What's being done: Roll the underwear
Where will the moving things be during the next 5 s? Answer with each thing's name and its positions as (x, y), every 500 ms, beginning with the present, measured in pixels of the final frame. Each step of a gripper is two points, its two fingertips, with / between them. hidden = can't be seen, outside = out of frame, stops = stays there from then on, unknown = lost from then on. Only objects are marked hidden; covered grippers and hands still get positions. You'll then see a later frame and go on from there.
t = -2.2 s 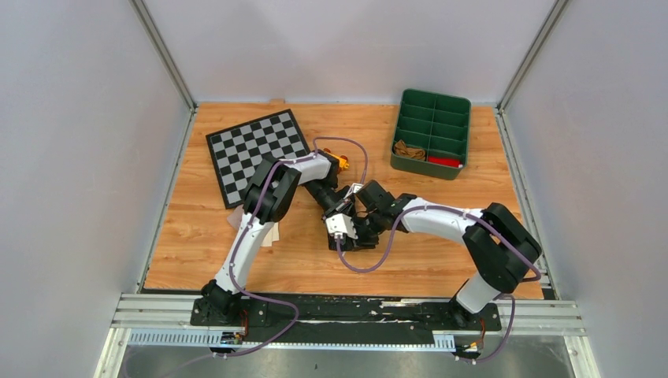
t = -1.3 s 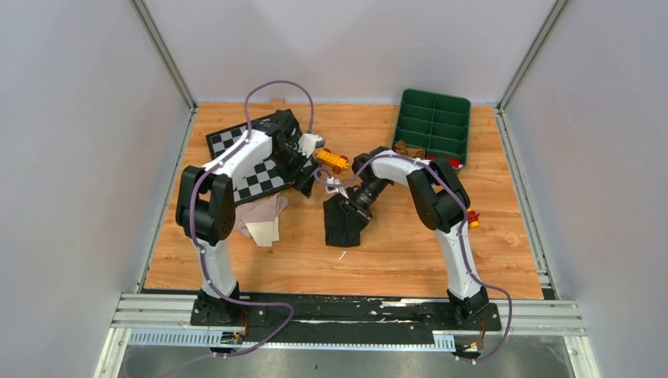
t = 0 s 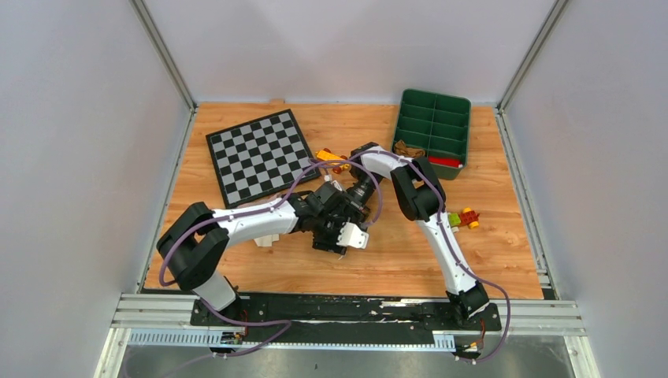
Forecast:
green divided tray: (431, 133) (443, 129) (455, 126) (462, 124) stops
robot's left gripper: (340, 232)/(334, 250) (341, 234)/(339, 239) (338, 232)/(338, 232) (336, 227)/(336, 227) (336, 224)/(336, 224) (335, 225)/(335, 225) (320, 217)/(323, 221) (284, 158)/(296, 169) (324, 218)/(323, 238) (334, 228)/(332, 247) (336, 232)/(335, 238)
robot's right gripper: (349, 236)/(350, 236) (349, 236)/(350, 236) (388, 199)/(392, 196) (395, 197)/(403, 176) (354, 235)/(349, 217) (342, 229)/(339, 219) (337, 230)/(336, 228) (337, 237)/(337, 236) (341, 234)/(343, 235) stops

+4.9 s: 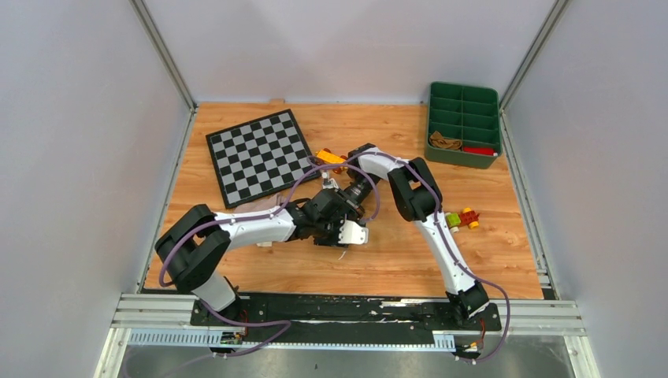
black underwear: (336, 229) (340, 225) (345, 227) (348, 228) (351, 228) (352, 228) (350, 226) (348, 224) (351, 234) (354, 243) (354, 243)
robot's left gripper: (336, 229)/(334, 241) (340, 233)/(340, 233) (343, 233)/(343, 233) (347, 232)/(347, 232) (350, 233)/(350, 233) (349, 232)/(349, 232) (341, 228)/(345, 230) (292, 178)/(307, 189) (295, 162)/(304, 180) (332, 226)/(327, 248) (345, 242)/(342, 254)
robot's right gripper: (342, 233)/(343, 234) (349, 227)/(354, 228) (388, 176)/(398, 165) (400, 175)/(404, 160) (363, 241)/(358, 225) (355, 239)/(350, 225) (355, 235)/(352, 229) (352, 236)/(349, 230) (358, 249)/(359, 247) stops

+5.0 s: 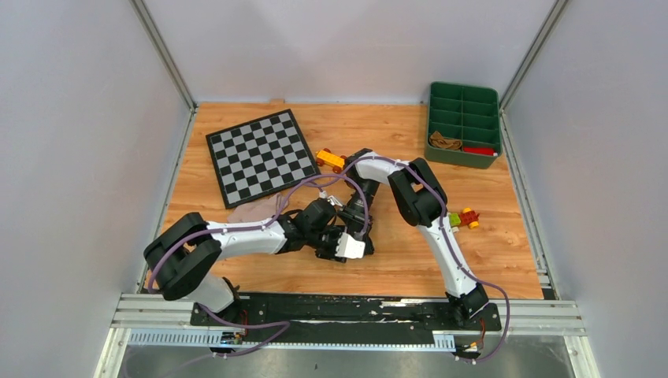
black underwear: (354, 243) (357, 241) (362, 240) (365, 237) (365, 233) (361, 230) hidden hidden hidden hidden (434, 151)
green divided tray: (462, 124) (462, 124) (462, 124) (462, 124) (462, 124) (462, 124) (462, 124) (462, 124) (462, 125) (458, 131) (452, 140)
robot's left gripper: (345, 241)/(342, 255) (348, 242)/(347, 248) (353, 239)/(352, 245) (355, 239)/(354, 243) (354, 238)/(354, 242) (348, 229)/(349, 239) (310, 174)/(319, 191) (308, 175)/(319, 192) (305, 184)/(316, 201) stops
robot's right gripper: (358, 250)/(360, 250) (363, 224)/(363, 215) (427, 148)/(448, 122) (402, 221)/(401, 204) (371, 250)/(361, 231) (357, 234)/(355, 231) (392, 184)/(391, 177) (445, 129)/(446, 122) (455, 129)/(456, 122) (449, 146)/(448, 140) (433, 154)/(432, 148)

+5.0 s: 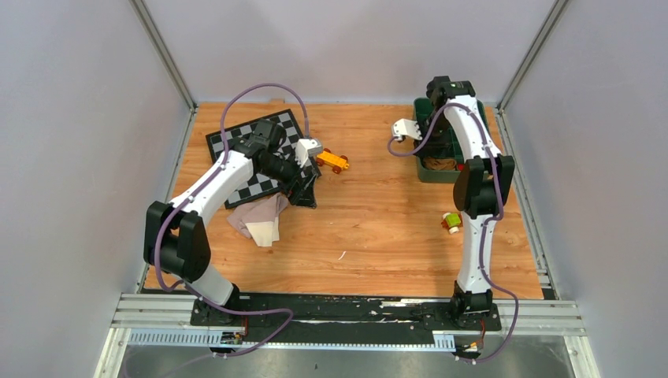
black underwear: (434, 151) (425, 152) (401, 156) stops
green divided tray: (452, 140) (444, 142) (422, 149) stops
robot's left gripper: (305, 189)/(316, 206) (305, 191)/(315, 207) (305, 191)/(315, 207) (304, 192)/(314, 208) (298, 200)/(308, 217) (298, 204)/(307, 221) (301, 202)/(309, 219) (300, 195)/(311, 211) stops
robot's right gripper: (434, 153)/(432, 147) (429, 159)/(428, 153) (400, 161)/(399, 155) (406, 164)/(406, 159) (400, 170)/(401, 165) (400, 166)/(402, 157) (402, 163)/(406, 153) (410, 154)/(415, 144) (417, 156)/(417, 155) (414, 164)/(415, 163) (409, 170)/(411, 167)

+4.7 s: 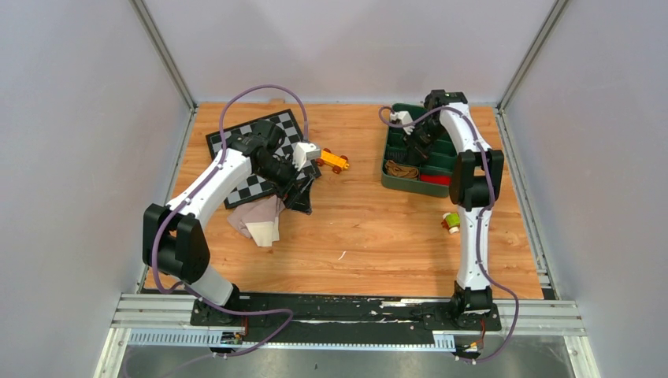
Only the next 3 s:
robot's left gripper: (300, 196)/(311, 212) (297, 195)/(309, 211) (279, 175)/(300, 189) (269, 196)/(289, 203) (253, 202)/(270, 216) (259, 200)/(275, 212) (259, 166)/(282, 179)
robot's right gripper: (411, 167)/(412, 166) (410, 169)/(413, 165) (422, 152)/(426, 145) (425, 140)/(441, 125) (416, 179)/(430, 176) (402, 194)/(410, 186) (414, 147)/(442, 135)

